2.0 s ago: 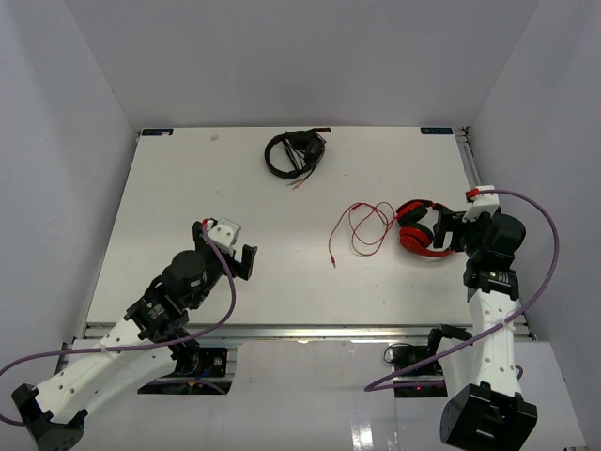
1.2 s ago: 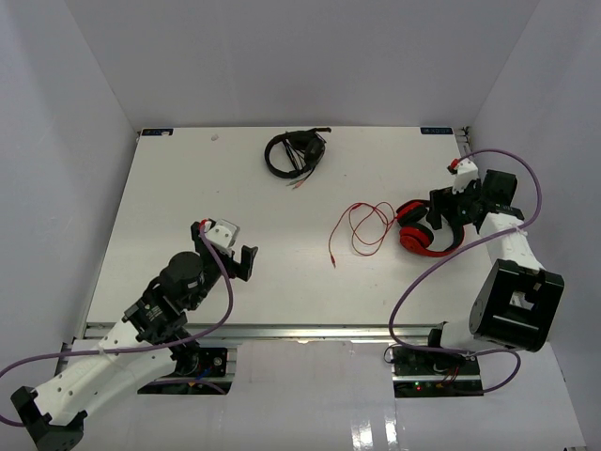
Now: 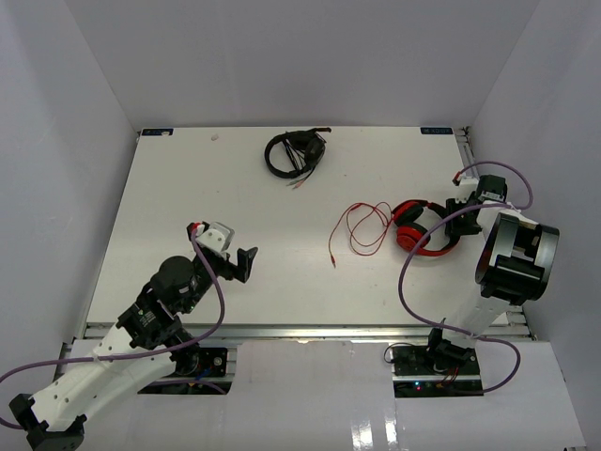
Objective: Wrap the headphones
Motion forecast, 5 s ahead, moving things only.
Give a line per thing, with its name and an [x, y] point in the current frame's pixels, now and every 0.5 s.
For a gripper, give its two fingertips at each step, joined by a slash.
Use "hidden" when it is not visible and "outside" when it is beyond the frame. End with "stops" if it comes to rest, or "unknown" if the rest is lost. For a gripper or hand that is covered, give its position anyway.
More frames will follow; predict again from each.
red headphones: [424, 228] [408, 242] [375, 249] [380, 169] [387, 139] [385, 145] [384, 159] [384, 163] [388, 165] [380, 197] [382, 235]
red headphone cable: [362, 228] [353, 236] [346, 277] [348, 254] [352, 244] [349, 248] [349, 254] [349, 256] [349, 259] [346, 276] [319, 257]
robot's left gripper: [226, 229]/[256, 246] [234, 231]/[263, 250] [278, 255]/[296, 279] [301, 258]/[315, 287] [311, 229]/[328, 261] [318, 238]/[333, 268] [335, 223]/[350, 252] [350, 233]/[359, 257] [353, 250]/[355, 256] [343, 264]/[343, 264] [302, 236]/[302, 236]
robot's right gripper: [445, 232]/[456, 232] [436, 237]/[438, 237] [393, 223]/[395, 222] [417, 137]/[420, 135] [429, 110]/[432, 108] [425, 112]/[428, 110] [422, 121]/[425, 119] [420, 124]/[423, 122] [427, 119]/[430, 117] [413, 140]/[416, 138] [400, 183]/[402, 180]

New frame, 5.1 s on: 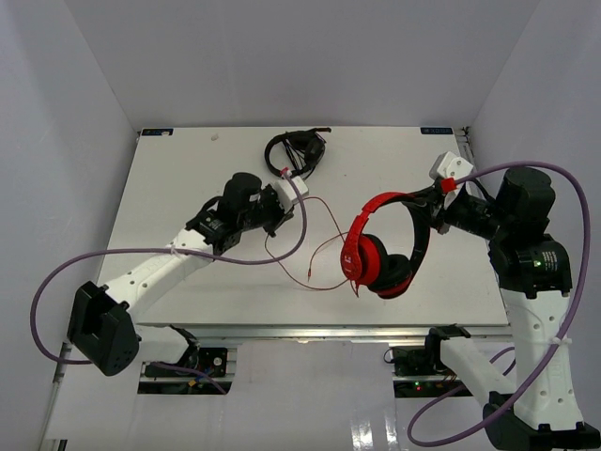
red headphones: [384, 246] [383, 265] [367, 266] [360, 232] [358, 222] [352, 191] [351, 177] [352, 171] [355, 164] stops
red headphone cable: [310, 249] [319, 236] [328, 237] [325, 240] [330, 242] [337, 248] [340, 246] [342, 234] [345, 229] stops
robot's left gripper: [293, 214]/[293, 214] [303, 194]/[303, 194] [320, 195]/[320, 195] [315, 209]/[315, 209] [323, 214]/[323, 214] [352, 227]/[352, 227] [368, 240]/[368, 240] [345, 239]/[360, 248] [329, 252]/[346, 270] [313, 266]/[329, 287] [317, 274]/[328, 286]
robot's right gripper: [402, 198]/[404, 195] [405, 225]/[406, 222] [387, 231]/[388, 229] [393, 207]/[396, 206] [394, 201]/[397, 200] [390, 179]/[393, 178] [388, 168]/[391, 168] [390, 165]/[393, 165] stops

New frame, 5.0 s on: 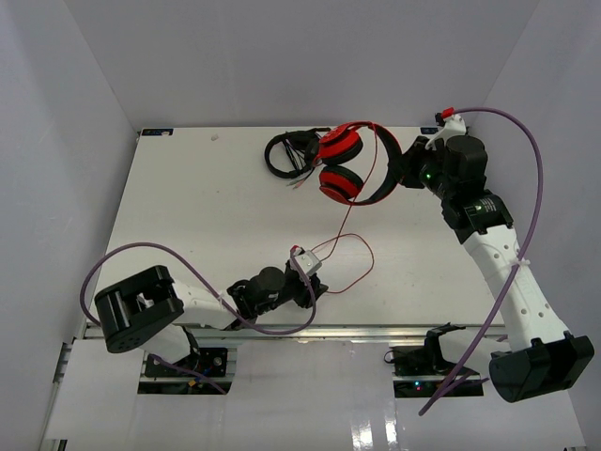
red headphones: [359, 163] [358, 170] [353, 188] [364, 243] [373, 257] [377, 239] [371, 234] [366, 221] [361, 205] [357, 193] [356, 187]
red headphone cable: [347, 227] [347, 229] [347, 235] [339, 244] [341, 247] [342, 249] [344, 238] [344, 231] [343, 224] [344, 218] [349, 213]
robot's left gripper: [317, 274]/[328, 286] [330, 279]/[330, 279] [328, 275]/[328, 275] [311, 224]/[311, 224] [319, 226]/[319, 226] [331, 227]/[331, 227] [358, 220]/[358, 220] [358, 226]/[361, 225] [358, 228]/[370, 228] [365, 253]/[378, 259] [350, 274]/[362, 287]
robot's right gripper: [390, 162]/[393, 162] [391, 163]/[393, 163] [379, 170]/[380, 169] [379, 203]/[381, 200] [393, 220]/[395, 218] [401, 201]/[403, 199] [398, 201]/[400, 199] [390, 197]/[393, 196] [388, 193]/[391, 192] [392, 179]/[394, 179] [392, 175]/[395, 174]

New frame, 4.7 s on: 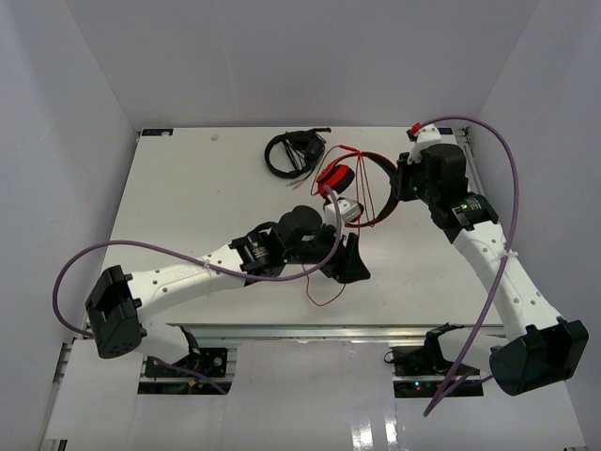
red headphones: [356, 189] [357, 185] [356, 183] [355, 184] [354, 190] [357, 204] [360, 226] [363, 262] [366, 261] [364, 250] [362, 238]
red headphone cable: [346, 216] [351, 210] [354, 207] [353, 207] [351, 203] [348, 206] [344, 221] [339, 246] [343, 246] [351, 243] [358, 237]
robot's left gripper: [357, 265]/[370, 275] [346, 273]/[357, 288] [330, 276]/[340, 297] [331, 273]/[334, 296] [335, 281]/[335, 281] [316, 272]/[316, 272] [290, 250]/[290, 250] [295, 227]/[295, 227] [305, 220]/[305, 220] [321, 221]/[321, 221] [358, 232]/[358, 232]
robot's right gripper: [392, 179]/[395, 179] [391, 174]/[394, 173] [389, 175]/[392, 174] [386, 176]/[389, 175] [386, 176]/[388, 175] [386, 179]/[388, 178] [385, 193]/[387, 192] [380, 226]/[381, 224] [384, 231]/[386, 229] [392, 222]/[394, 220] [392, 218]/[395, 216]

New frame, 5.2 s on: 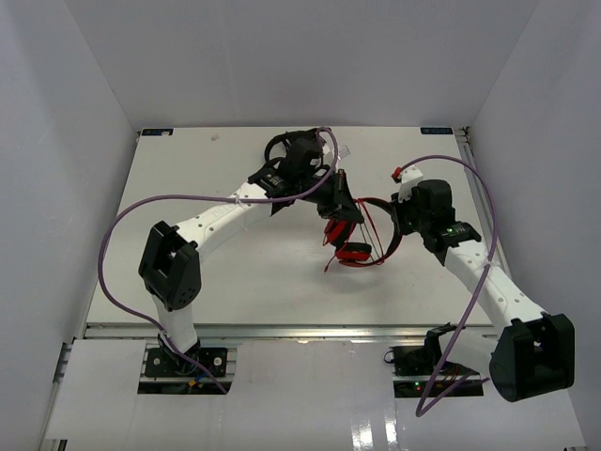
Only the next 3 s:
robot's left gripper: [363, 221]/[363, 221] [369, 223]/[371, 222] [370, 227]/[375, 225] [365, 229]/[377, 226] [307, 234]/[330, 239] [262, 258]/[287, 269] [262, 248]/[287, 264]
robot's right gripper: [393, 217]/[395, 216] [389, 220]/[391, 219] [388, 220]/[390, 219] [390, 219]/[392, 219] [384, 229]/[386, 228] [376, 224]/[395, 220] [402, 208]/[434, 200]

